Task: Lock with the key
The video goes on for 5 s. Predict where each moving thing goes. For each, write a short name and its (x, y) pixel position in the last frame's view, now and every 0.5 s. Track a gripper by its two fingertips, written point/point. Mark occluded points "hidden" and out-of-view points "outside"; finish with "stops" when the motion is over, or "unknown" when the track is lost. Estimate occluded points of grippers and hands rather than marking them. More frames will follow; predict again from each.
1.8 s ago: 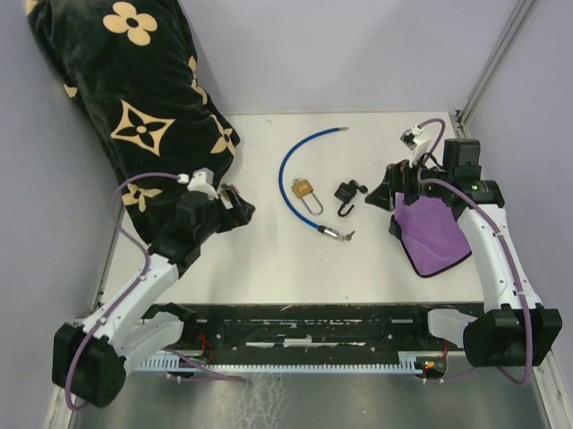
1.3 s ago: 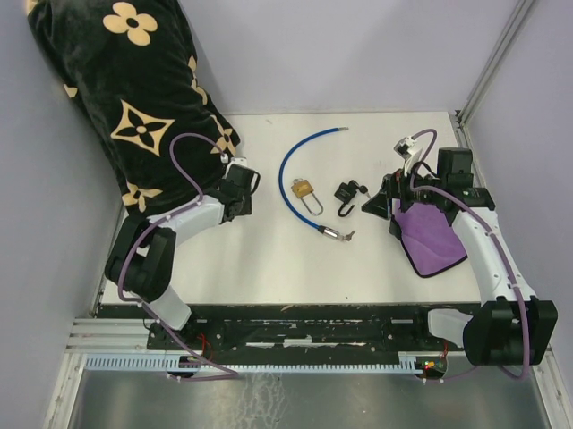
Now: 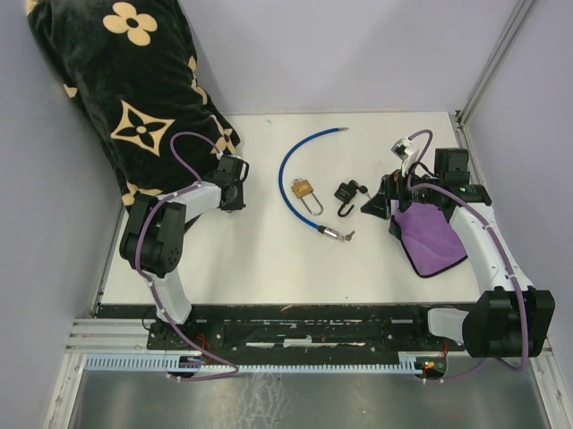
small brass padlock: hidden hidden (258, 212) (271, 224) (280, 229) (284, 231) (295, 229) (305, 235) (313, 243) (313, 247) (316, 242)
robot's left gripper: (233, 208)/(237, 207) (237, 208)/(237, 208) (258, 226)/(258, 226) (272, 231)/(272, 231) (280, 234)/(280, 234) (284, 234)/(284, 234) (294, 228)/(294, 228) (301, 235)/(301, 235) (310, 243)/(310, 243) (312, 243)/(312, 243) (302, 223)/(309, 233)
robot's right gripper: (362, 208)/(378, 195) (362, 208)/(377, 195) (357, 211)/(370, 196) (334, 239)/(330, 208) (291, 233)/(290, 204) (302, 232)/(303, 205) (310, 237)/(311, 210) (320, 243)/(316, 215) (321, 250)/(314, 226) (315, 253)/(312, 247) (318, 248)/(317, 243)

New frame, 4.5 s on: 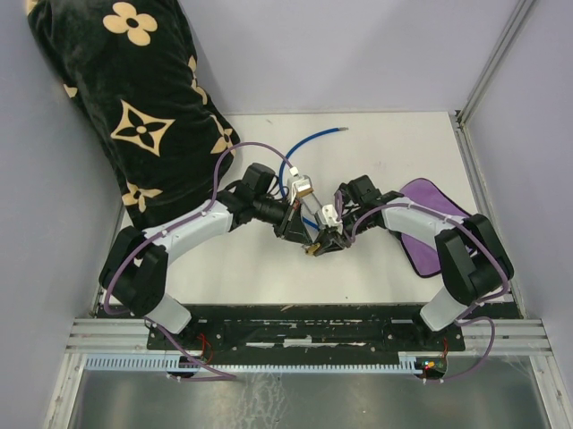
small brass padlock: (312, 248) (316, 241) (325, 240) (327, 244) (328, 249) (329, 251) (329, 252) (329, 253) (329, 256) (334, 262) (337, 259)
robot's left gripper: (311, 243)/(311, 243) (297, 216)/(306, 231) (291, 220)/(301, 244) (308, 238)/(312, 252) (320, 243)/(322, 251) (322, 249)/(322, 250) (323, 253)/(323, 256) (322, 249)/(324, 256) (322, 254)/(322, 254) (327, 270)/(327, 270) (327, 248)/(327, 248)
robot's right gripper: (314, 252)/(312, 248) (319, 246)/(317, 242) (331, 243)/(330, 239) (333, 255)/(332, 251) (333, 255)/(332, 251) (332, 255)/(331, 251) (333, 257)/(332, 252) (333, 257)/(331, 252) (333, 257)/(331, 252) (339, 273)/(337, 269) (342, 254)/(340, 249)

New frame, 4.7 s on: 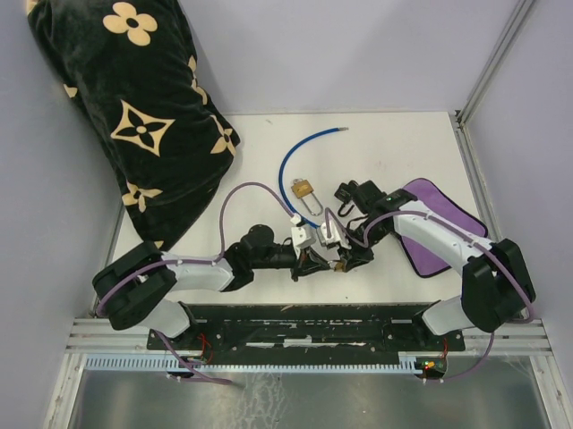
small brass padlock: (338, 265) (337, 253) (337, 249) (337, 249) (337, 248) (336, 243) (334, 237) (332, 228) (327, 203) (325, 189) (324, 188)
robot's left gripper: (329, 265)/(329, 265) (326, 240)/(327, 246) (324, 237)/(328, 251) (328, 239)/(331, 250) (330, 244)/(331, 249) (330, 243)/(332, 251) (333, 246)/(333, 246) (320, 225)/(320, 225) (311, 200)/(311, 200) (311, 193)/(311, 193) (310, 191)/(310, 191)
robot's right gripper: (343, 268)/(341, 264) (342, 251)/(340, 246) (343, 254)/(342, 249) (343, 254)/(341, 249) (342, 254)/(341, 249) (342, 251)/(340, 247) (342, 251)/(341, 247) (346, 219)/(344, 192) (337, 198)/(333, 176) (333, 194)/(329, 178) (330, 189)/(328, 182)

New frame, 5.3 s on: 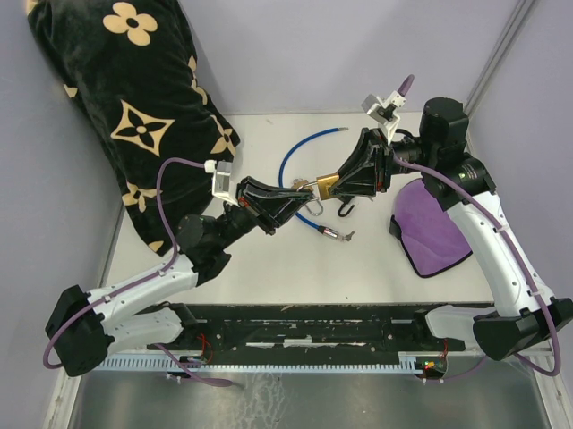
small brass padlock: (323, 187) (322, 190) (324, 194) (324, 192) (323, 190) (322, 187) (322, 183) (327, 181) (333, 178) (334, 181) (330, 193)
robot's left gripper: (311, 191)/(311, 191) (306, 186)/(309, 199) (306, 189)/(311, 199) (308, 193)/(310, 198) (315, 195)/(315, 195) (315, 191)/(315, 191) (320, 178)/(320, 178) (325, 181)/(325, 181) (332, 177)/(332, 177) (329, 189)/(337, 203) (298, 209)/(310, 219)
robot's right gripper: (329, 189)/(328, 183) (330, 190)/(329, 187) (331, 193)/(330, 190) (330, 193)/(329, 189) (330, 191)/(329, 188) (324, 188)/(323, 184) (323, 188)/(322, 185) (329, 185)/(327, 182) (333, 180)/(331, 178) (336, 174)/(335, 171) (332, 194)/(332, 192)

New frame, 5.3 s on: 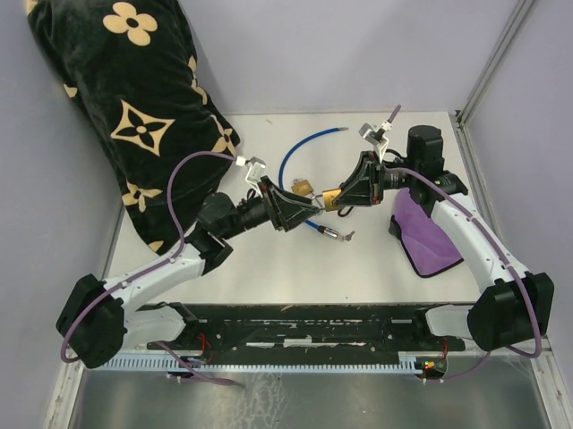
small brass padlock: (328, 200) (328, 205) (314, 206) (304, 203) (292, 200) (275, 203) (240, 218) (222, 229) (219, 233) (218, 234) hidden
small silver key: hidden hidden (330, 201) (332, 202) (332, 202) (323, 207) (282, 226) (250, 235) (238, 237) (237, 239) hidden
robot's left gripper: (312, 201)/(318, 209) (322, 208)/(322, 208) (307, 209)/(307, 209) (308, 211)/(308, 211) (297, 207)/(297, 207) (270, 207)/(270, 207) (236, 228)/(236, 228) (219, 231)/(219, 231) (212, 243)/(217, 232) (201, 231)/(212, 210) (247, 227)/(259, 223)
robot's right gripper: (333, 200)/(332, 198) (332, 206)/(332, 203) (339, 204)/(338, 193) (330, 203)/(330, 200) (333, 199)/(333, 199) (335, 201)/(335, 201) (287, 233)/(287, 233) (251, 228)/(251, 228) (235, 231)/(245, 226) (284, 207)/(291, 193) (320, 224)/(326, 207)

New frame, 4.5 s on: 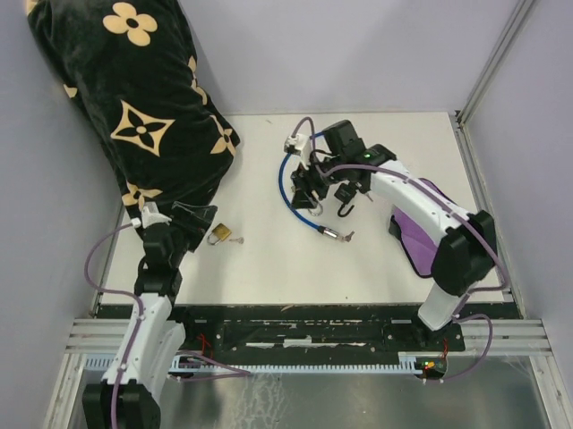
long-shackle brass padlock: (307, 196) (307, 196) (307, 196) (307, 196) (307, 196) (308, 196) (310, 195) (313, 196) (321, 211) (328, 223) (327, 223)
robot's left gripper: (203, 227)/(214, 208) (251, 229)/(263, 225) (249, 231)/(262, 227) (245, 228)/(257, 225) (243, 230)/(257, 227) (244, 232)/(257, 229) (245, 233)/(258, 230) (249, 232)/(260, 229) (259, 233)/(269, 231) (262, 221)/(276, 226) (256, 225)/(269, 232)
robot's right gripper: (291, 207)/(297, 193) (320, 224)/(326, 208) (322, 211)/(331, 201) (310, 191)/(318, 185) (314, 196)/(320, 192) (316, 196)/(320, 193) (319, 194)/(319, 194) (317, 182)/(317, 182) (316, 179)/(316, 179) (314, 192)/(317, 188) (340, 241)/(343, 225)

